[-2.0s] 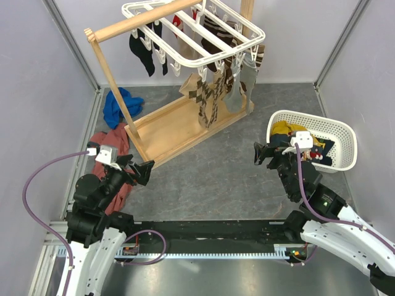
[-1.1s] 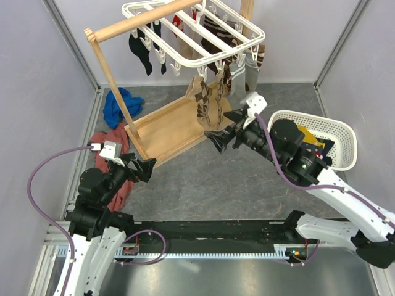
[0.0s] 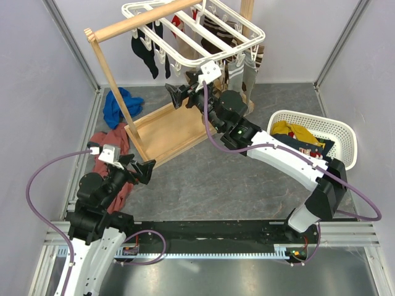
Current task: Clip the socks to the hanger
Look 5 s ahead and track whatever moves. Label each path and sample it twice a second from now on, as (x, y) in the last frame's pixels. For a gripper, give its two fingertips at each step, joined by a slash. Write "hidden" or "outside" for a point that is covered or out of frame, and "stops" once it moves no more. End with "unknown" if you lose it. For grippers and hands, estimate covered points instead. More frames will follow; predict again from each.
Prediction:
robot's left gripper: (134, 154)/(154, 159) (137, 153)/(156, 158) (132, 123)/(152, 128) (155, 85)/(171, 94) (159, 60)/(174, 67) (166, 64)/(181, 67) (161, 66)/(173, 68) (167, 70)/(175, 71) (176, 72)/(183, 73) (178, 72)/(180, 72) (184, 71)/(186, 72)
robot's right gripper: (167, 85)/(186, 73) (170, 75)/(180, 69) (171, 75)/(174, 74) (182, 72)/(184, 71) (182, 74)/(183, 73) (178, 80)/(180, 78) (178, 81)/(181, 79) (178, 80)/(181, 79) (177, 81)/(179, 80) (179, 85)/(184, 81) (195, 74)/(201, 70)

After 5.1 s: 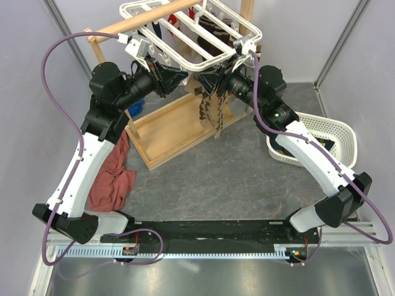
robot's left gripper: (184, 71)/(186, 73) (195, 73)/(197, 75) (198, 72)/(199, 74) (200, 71)/(201, 73) (201, 70)/(202, 72) (201, 70)/(202, 72) (185, 70)/(197, 78) (181, 72)/(199, 75) (183, 70)/(197, 71) (187, 70)/(197, 71) (187, 71)/(197, 71)
robot's right gripper: (195, 75)/(201, 71) (197, 82)/(201, 76) (205, 90)/(208, 81) (196, 88)/(197, 80) (193, 85)/(193, 82) (193, 85)/(193, 82) (194, 84)/(196, 81) stops

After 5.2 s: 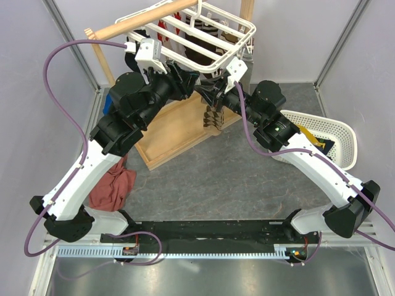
white laundry basket: (312, 141) (312, 141) (312, 141) (312, 141) (312, 141) (312, 141) (312, 141) (312, 141) (312, 141) (312, 141) (298, 148)
navy patterned sock: (307, 149) (307, 149) (307, 149) (307, 149) (307, 149) (307, 149) (307, 149) (307, 149) (307, 149) (305, 150) (295, 158)
navy patterned sock: (300, 149) (300, 149) (300, 149) (300, 149) (300, 149) (300, 149) (300, 149) (300, 149) (300, 149) (300, 149) (289, 157)
yellow socks: (296, 136) (296, 136) (296, 136) (296, 136) (296, 136) (296, 136) (296, 136) (296, 136) (296, 136) (296, 136) (280, 145)
robot's left gripper: (187, 71)/(197, 71) (189, 71)/(196, 72) (191, 77)/(201, 78) (189, 77)/(200, 78) (185, 77)/(196, 77) (184, 76)/(195, 77) (190, 76)/(190, 76) stops
robot's right gripper: (194, 86)/(197, 83) (194, 86)/(197, 83) (194, 87)/(197, 84) (194, 88)/(196, 85) (193, 90)/(195, 87) (195, 87)/(197, 84) (194, 89)/(196, 86) (201, 102)/(216, 88) (262, 113)/(283, 109) (276, 132)/(294, 135) (249, 147)/(264, 148)

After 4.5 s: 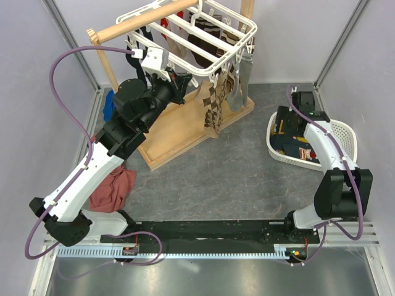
white laundry basket: (312, 141) (297, 149) (282, 156) (277, 159) stops
navy patterned sock: (305, 150) (295, 159) (284, 167) (280, 170) (280, 170) (280, 168) (276, 159) (240, 143) (200, 135) (198, 123) (199, 118)
navy patterned sock: (300, 149) (289, 157) (277, 166) (273, 170) stops
yellow socks: (296, 136) (280, 146) (264, 156) (258, 160) stops
robot's right gripper: (276, 132)/(294, 135) (249, 147)/(264, 148) (239, 188)/(254, 187) (272, 154)/(283, 160) (282, 164)/(289, 171) (285, 169)/(285, 169) (285, 148)/(285, 148) (236, 128)/(236, 128) (194, 121)/(194, 121) (190, 107)/(190, 107) (196, 97)/(196, 97)

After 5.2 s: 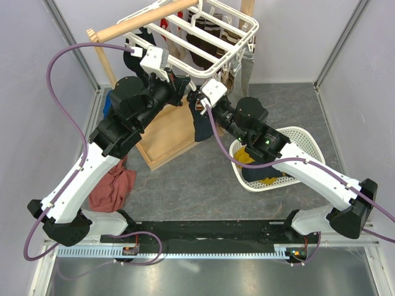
navy patterned sock: (200, 117) (199, 114) (198, 113) (200, 111) (196, 111) (197, 106) (197, 106) (195, 106) (195, 104) (194, 104) (194, 99)
robot's left gripper: (188, 78)/(188, 78) (188, 78)/(188, 78) (186, 77)/(186, 77) (182, 78)/(182, 78) (184, 78)/(184, 78) (179, 78)/(189, 80) (156, 77)/(175, 82) (146, 81)/(160, 85) (161, 73)/(173, 79) (170, 64)/(178, 68) (179, 67)/(182, 69)
robot's right gripper: (196, 96)/(196, 96) (195, 92)/(195, 92) (194, 92)/(194, 92) (196, 89)/(196, 89) (194, 88)/(194, 88) (193, 83)/(193, 83) (192, 83)/(194, 81) (194, 90)/(208, 78) (202, 99)/(223, 82) (208, 111)/(228, 92) (188, 130)/(200, 106)

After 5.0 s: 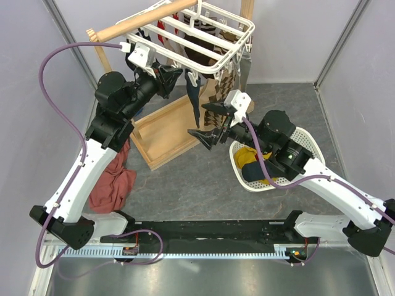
white plastic clip hanger: (186, 35) (186, 37) (185, 38) (185, 39) (183, 42) (184, 43) (184, 42) (184, 41) (181, 40) stops
navy patterned sock: (194, 99) (213, 111) (216, 109) (225, 102) (227, 102) (229, 101) (228, 100) (224, 101) (220, 105) (216, 106) (215, 107)
robot's left gripper: (178, 67)/(181, 69) (189, 76)/(192, 78) (198, 79)/(200, 80) (203, 75)/(205, 77) (206, 73)/(208, 75) (208, 72)/(209, 74) (208, 72)/(210, 74) (199, 77)/(208, 83) (190, 82)/(205, 84) (180, 75)/(197, 73) (186, 75)/(200, 73)
robot's right gripper: (189, 129)/(202, 106) (187, 111)/(200, 92) (195, 102)/(202, 84) (197, 95)/(204, 78) (199, 86)/(208, 72) (201, 83)/(208, 73) (201, 81)/(203, 78) (202, 80)/(202, 79) (196, 85)/(196, 84) stops

